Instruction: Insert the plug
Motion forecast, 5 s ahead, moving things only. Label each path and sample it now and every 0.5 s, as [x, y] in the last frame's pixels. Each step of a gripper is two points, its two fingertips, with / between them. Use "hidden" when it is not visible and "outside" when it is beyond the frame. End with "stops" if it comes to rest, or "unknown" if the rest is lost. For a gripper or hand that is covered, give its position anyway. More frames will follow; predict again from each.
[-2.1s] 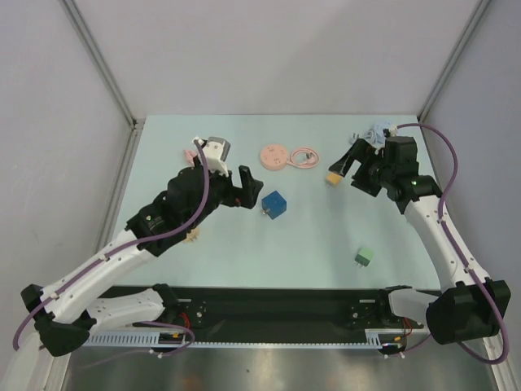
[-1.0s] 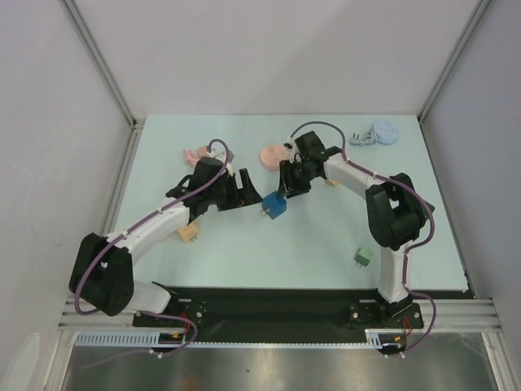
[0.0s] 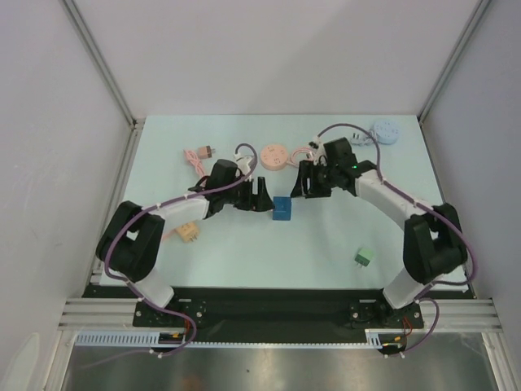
blue cube adapter: [282, 209] [282, 209] [282, 209] [284, 197] [287, 198] [283, 201] [289, 195] [314, 183] [321, 182] [321, 181] [312, 171]
round pink power socket: [274, 156] [274, 156] [274, 156] [274, 156] [274, 156] [274, 156] [274, 156] [274, 156] [274, 157] [274, 158] [278, 169]
robot's left gripper: [257, 204]/[274, 206] [271, 182]/[278, 206] [282, 194]/[283, 216] [278, 192]/[281, 210] [281, 191]/[286, 212] [281, 191]/[286, 213] [274, 182]/[286, 212] [264, 146]/[287, 163] [266, 132]/[273, 132] [272, 142]/[274, 141] [281, 159]/[283, 159]
robot's right gripper: [292, 195]/[306, 195] [324, 176]/[343, 183] [328, 173]/[346, 181] [320, 183]/[336, 191] [290, 193]/[305, 195] [278, 198]/[292, 198] [276, 195]/[285, 195] [310, 178]/[323, 183] [315, 176]/[330, 179] [315, 176]/[330, 178] [313, 168]/[329, 167]

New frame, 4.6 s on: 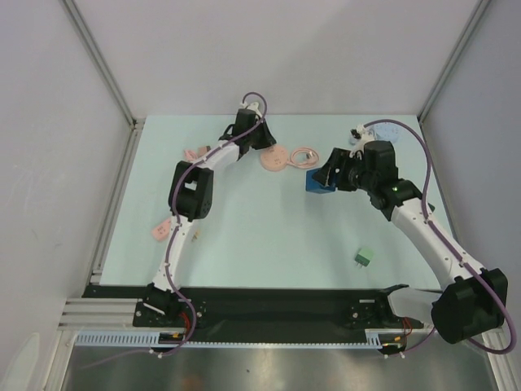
blue cube adapter: [321, 181] [309, 168] [299, 165] [293, 173] stops
round pink power socket: [274, 158] [280, 171] [282, 178] stops
robot's left gripper: [274, 143]/[276, 142] [281, 162]/[285, 161] [238, 150]/[253, 146] [220, 190]/[243, 187] [213, 187]/[237, 184] [212, 186]/[236, 183] [212, 186]/[236, 182] [212, 186]/[235, 182] [212, 186]/[235, 182] stops
robot's right gripper: [314, 176]/[329, 178] [310, 163]/[327, 161] [295, 167]/[303, 154] [291, 178]/[293, 163] [291, 177]/[293, 162] [292, 178]/[293, 164] [292, 178]/[293, 163] [291, 178]/[294, 164] [291, 177]/[294, 164] [289, 179]/[293, 166] [286, 179]/[291, 166]

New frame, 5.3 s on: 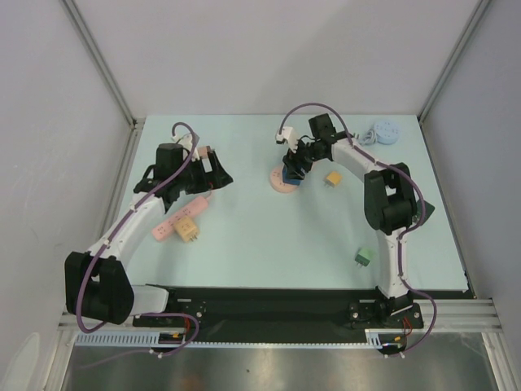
small pink charger plug: [204, 152] [204, 152] [204, 152] [204, 152] [204, 152] [204, 152] [204, 152] [204, 152] [205, 153] [206, 153] [219, 164]
robot's left gripper: [209, 184]/[231, 179] [209, 183]/[231, 178] [209, 184]/[231, 179] [209, 184]/[231, 179] [209, 185]/[231, 180] [208, 185]/[230, 179] [202, 185]/[225, 180] [192, 151]/[216, 147] [197, 147]/[215, 145] [202, 153]/[211, 151] [218, 165]/[227, 163]
robot's right gripper: [288, 178]/[292, 165] [289, 177]/[294, 164] [291, 175]/[298, 162] [286, 170]/[295, 152] [296, 162]/[299, 156] [299, 165]/[301, 163] [295, 168]/[301, 162] [265, 177]/[290, 163] [271, 181]/[296, 168] [271, 180]/[296, 167] [290, 168]/[313, 167]

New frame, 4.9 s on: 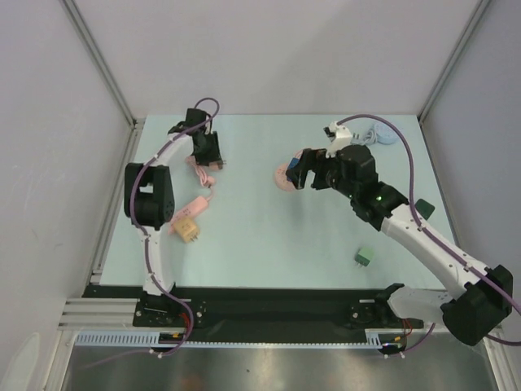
small pink charger plug: [216, 165] [245, 160] [256, 163] [255, 159] [255, 157] [264, 157] [274, 157] [270, 161] [269, 161] [266, 160] [268, 153]
robot's left gripper: [213, 164]/[222, 162] [244, 159]/[252, 156] [251, 167]/[258, 162] [251, 165]/[257, 159] [251, 166]/[259, 157] [251, 166]/[261, 160] [255, 162]/[256, 165] [261, 160]/[261, 165] [257, 162]/[261, 164] [263, 163]/[263, 164] [262, 145]/[266, 145]
robot's right gripper: [288, 171]/[312, 168] [260, 184]/[279, 181] [249, 175]/[265, 170] [252, 165]/[259, 163] [252, 162]/[258, 160] [267, 164]/[272, 163] [279, 161]/[279, 159] [273, 165]/[273, 165] [273, 165]/[273, 164] [268, 168]/[268, 167] [282, 177]/[282, 178]

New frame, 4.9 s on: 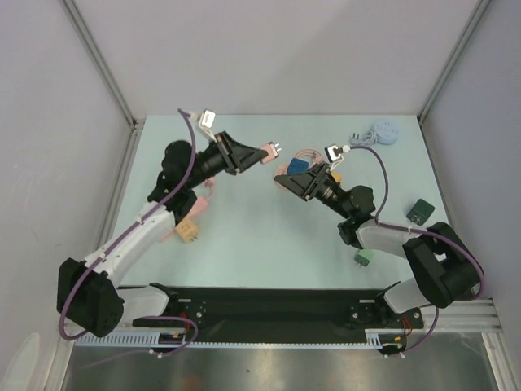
blue cube adapter: [297, 172] [297, 172] [292, 173] [282, 176] [274, 179] [270, 181] stops
round pink power socket: [288, 177] [288, 177] [283, 179] [274, 182] [265, 186] [262, 187] stops
small pink charger plug: [269, 152] [267, 160] [263, 167] [257, 174] [254, 172] [253, 174] [250, 178] stops
robot's left gripper: [263, 152]/[266, 152] [260, 153]/[267, 153] [269, 160]/[275, 161] [255, 175]/[262, 177] [249, 166]/[256, 167] [250, 173]/[257, 174] [247, 176]/[254, 177] [249, 176]/[255, 178] [250, 177]/[256, 179] stops
robot's right gripper: [277, 175]/[276, 175] [305, 139]/[324, 145] [305, 164]/[318, 167] [291, 168]/[298, 169] [276, 174]/[283, 174] stops

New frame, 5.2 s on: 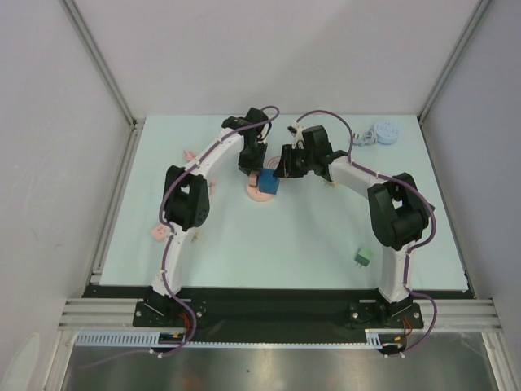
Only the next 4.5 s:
robot's left gripper: [253, 177]/[260, 178] [244, 181]/[260, 184] [248, 165]/[256, 165] [249, 177]/[249, 177] [260, 180]/[260, 180] [259, 181]/[259, 181] [259, 181]/[259, 181] [259, 182]/[259, 182] [252, 178]/[260, 178] [254, 175]/[254, 175]

